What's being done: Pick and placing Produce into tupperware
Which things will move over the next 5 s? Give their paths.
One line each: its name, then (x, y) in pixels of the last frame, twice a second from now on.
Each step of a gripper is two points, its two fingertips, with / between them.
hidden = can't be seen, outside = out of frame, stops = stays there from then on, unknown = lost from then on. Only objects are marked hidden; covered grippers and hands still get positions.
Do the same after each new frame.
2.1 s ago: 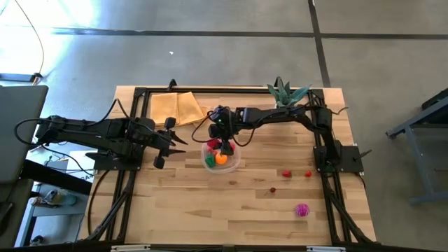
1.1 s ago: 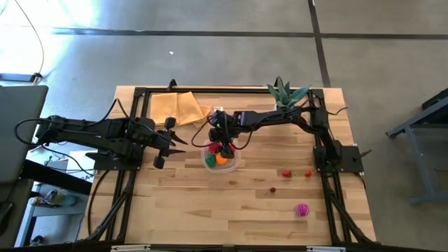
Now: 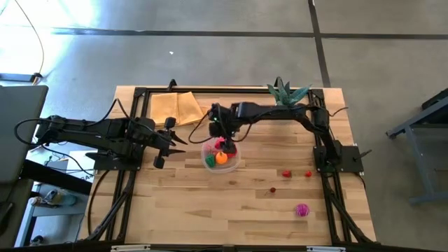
robot's right gripper: (219, 148)/(218, 138) (239, 130)/(241, 119) (279, 141)/(285, 131) (286, 166)/(293, 159) (284, 171)/(291, 165) (283, 177)/(290, 170) (286, 177)/(292, 171) (288, 178)/(293, 172) (288, 178)/(293, 173) (288, 177)/(292, 173) (284, 175)/(287, 170)

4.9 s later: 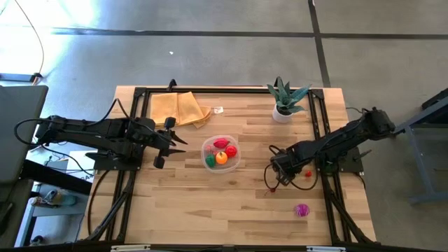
red strawberry: hidden hidden (239, 146) (233, 151) (228, 155) (228, 157) (230, 160) (230, 160) hidden (232, 163) (232, 163)
robot's right gripper: (288, 176)/(291, 172) (265, 161)/(268, 155) (236, 151)/(237, 144) (229, 158)/(229, 152) (229, 160)/(229, 155) (229, 162)/(229, 156) (230, 163)/(230, 157) (230, 163)/(230, 155) (236, 160)/(236, 151) (260, 169)/(262, 160) (266, 184)/(270, 177)

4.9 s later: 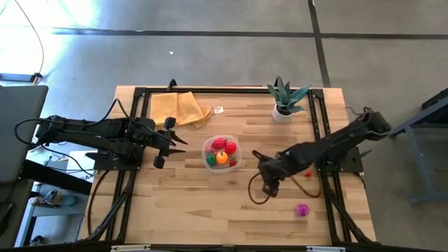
robot's right gripper: (266, 184)/(269, 176) (269, 185)/(273, 179) (273, 187)/(276, 179) (278, 193)/(277, 184) (278, 194)/(276, 185) (275, 194)/(273, 186) (272, 195)/(271, 186) stops

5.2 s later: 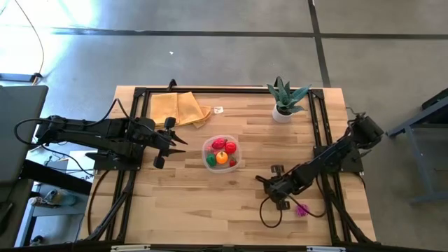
robot's right gripper: (270, 193)/(269, 189) (251, 176)/(251, 172) (233, 154)/(233, 150) (231, 154)/(230, 150) (228, 157)/(228, 153) (231, 158)/(231, 154) (231, 158)/(230, 153) (235, 157)/(234, 152) (267, 160)/(269, 154) (295, 170)/(298, 166) (301, 176)/(305, 173)

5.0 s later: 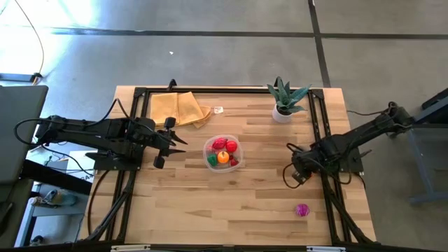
robot's right gripper: (301, 176)/(305, 173) (305, 179)/(308, 175) (299, 173)/(302, 168) (299, 188)/(304, 186) (302, 206)/(307, 205) (300, 208)/(308, 206) (300, 207)/(309, 204) (303, 208)/(313, 206) (302, 205)/(312, 203) (301, 206)/(311, 204) (302, 209)/(313, 207)

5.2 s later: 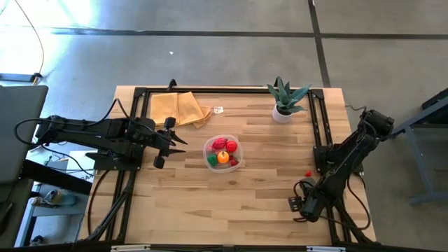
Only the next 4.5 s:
robot's right gripper: (300, 209)/(312, 207) (300, 208)/(311, 207) (293, 208)/(304, 207) (295, 206)/(306, 205) (296, 208)/(307, 208) (297, 213)/(309, 213) (298, 215)/(310, 216) (299, 219)/(312, 221) (306, 217)/(320, 219) (303, 218)/(316, 220)

